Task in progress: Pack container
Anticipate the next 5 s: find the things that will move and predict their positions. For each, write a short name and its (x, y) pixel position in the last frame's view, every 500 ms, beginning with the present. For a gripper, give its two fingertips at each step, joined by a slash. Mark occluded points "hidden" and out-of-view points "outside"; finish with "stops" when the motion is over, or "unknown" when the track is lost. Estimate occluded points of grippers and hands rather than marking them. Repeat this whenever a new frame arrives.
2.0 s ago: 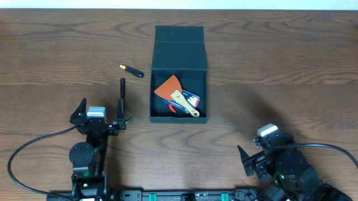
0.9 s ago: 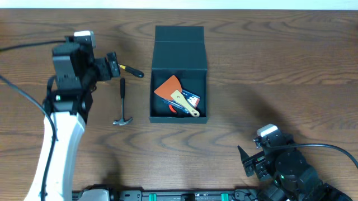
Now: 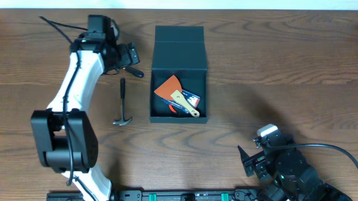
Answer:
robot's left gripper: (113, 63)/(137, 56) (123, 76)/(140, 59) (127, 73)/(141, 55) (129, 74)/(143, 58) (128, 78)/(142, 61) (128, 80)/(142, 64) (130, 81)/(141, 69) (135, 77)/(138, 74) (135, 69)/(137, 67) (166, 64)/(168, 62) (203, 80)/(205, 77)

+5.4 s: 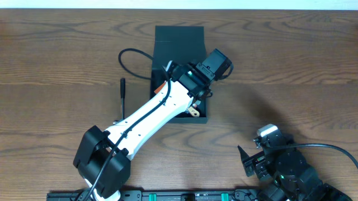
small claw hammer: (123, 102) (123, 102) (123, 102) (123, 102) (123, 102) (123, 102) (123, 102) (123, 102) (123, 102) (122, 99) (119, 90)
robot's left gripper: (196, 85)/(198, 82) (198, 87)/(199, 84) (194, 83)/(195, 79) (193, 88)/(198, 74) (159, 99)/(166, 83) (118, 102)/(135, 88) (106, 101)/(130, 95) (111, 109)/(131, 105) (112, 112)/(128, 109) (121, 110)/(122, 110) (122, 99)/(122, 99)

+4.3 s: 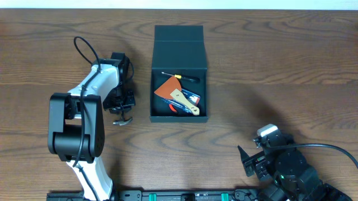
black and yellow screwdriver: (182, 77) (182, 77) (182, 77) (182, 77) (182, 77) hidden hidden hidden hidden (181, 85) (181, 85)
small claw hammer: (123, 102) (120, 93) (116, 83) (145, 80) (169, 74) (175, 81) (181, 87) (182, 88) stops
robot's left gripper: (119, 111)/(124, 111) (122, 105)/(123, 105) (120, 89)/(120, 89) (155, 83)/(156, 82) (177, 85)/(177, 84) (184, 93)/(184, 93) (189, 91)/(189, 90) (186, 98)/(193, 83) (178, 82)/(198, 62) (165, 71)/(192, 59) (161, 78)/(189, 67)
robot's right gripper: (239, 147)/(269, 132) (239, 147)/(269, 132) (239, 147)/(269, 132) (239, 147)/(269, 132) (239, 147)/(269, 132) (239, 147)/(269, 132) (239, 147)/(269, 132) (239, 147)/(269, 132) (239, 147)/(269, 132) (239, 147)/(269, 132) (233, 139)/(264, 123)

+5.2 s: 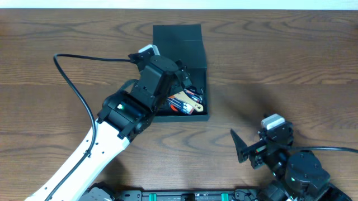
dark box with hinged lid: (180, 73) (180, 73) (180, 73) (180, 73) (180, 73) (180, 73) (180, 72) (180, 71) (180, 59) (180, 57) (180, 66)
robot's left gripper: (160, 78)/(187, 65) (127, 62)/(146, 44) (120, 46)/(120, 45) (122, 51)/(122, 51) (134, 55)/(134, 54) (147, 63)/(147, 62) (153, 60)/(153, 59) (156, 53)/(156, 53) (161, 42)/(161, 41) (164, 43)/(164, 42) (166, 38)/(166, 38)
robot's right gripper: (232, 129)/(263, 114) (224, 81)/(255, 75) (231, 43)/(231, 43) (239, 42)/(239, 42) (226, 54)/(226, 54) (214, 59)/(214, 59) (203, 58)/(203, 58) (201, 46)/(201, 46) (197, 40)/(197, 40) (196, 36)/(196, 36) (198, 40)/(198, 40)

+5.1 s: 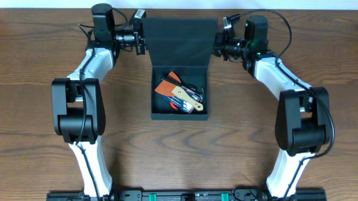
dark box with hinged lid: (180, 68) (180, 97) (180, 93) stops
robot's left gripper: (167, 37)/(167, 36) (175, 39)/(175, 39) (173, 35)/(173, 34) (147, 58)/(147, 58) (122, 72)/(122, 72) (111, 82)/(111, 82) (103, 88)/(104, 88) (79, 109)/(113, 95) (73, 133)/(109, 121) (72, 163)/(107, 156) (76, 166)/(110, 159)
robot's right gripper: (199, 42)/(199, 42) (201, 47)/(201, 47) (200, 44)/(200, 44) (200, 56)/(200, 56) (187, 90)/(187, 90) (193, 97)/(193, 97) (194, 102)/(194, 102) (182, 105)/(211, 100) (196, 120)/(227, 106) (227, 152)/(255, 135) (230, 155)/(257, 138)

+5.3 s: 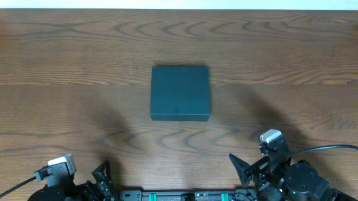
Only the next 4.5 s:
robot's left gripper: (76, 166)/(110, 159) (68, 147)/(104, 141) (75, 134)/(110, 132) (83, 139)/(113, 137) stops
robot's right gripper: (230, 155)/(257, 138) (230, 155)/(257, 138) (230, 155)/(257, 139) (230, 155)/(257, 139) (230, 155)/(257, 139) (230, 155)/(257, 139) (230, 154)/(258, 138) (247, 129)/(276, 130) (253, 134)/(279, 139) (251, 136)/(279, 136)

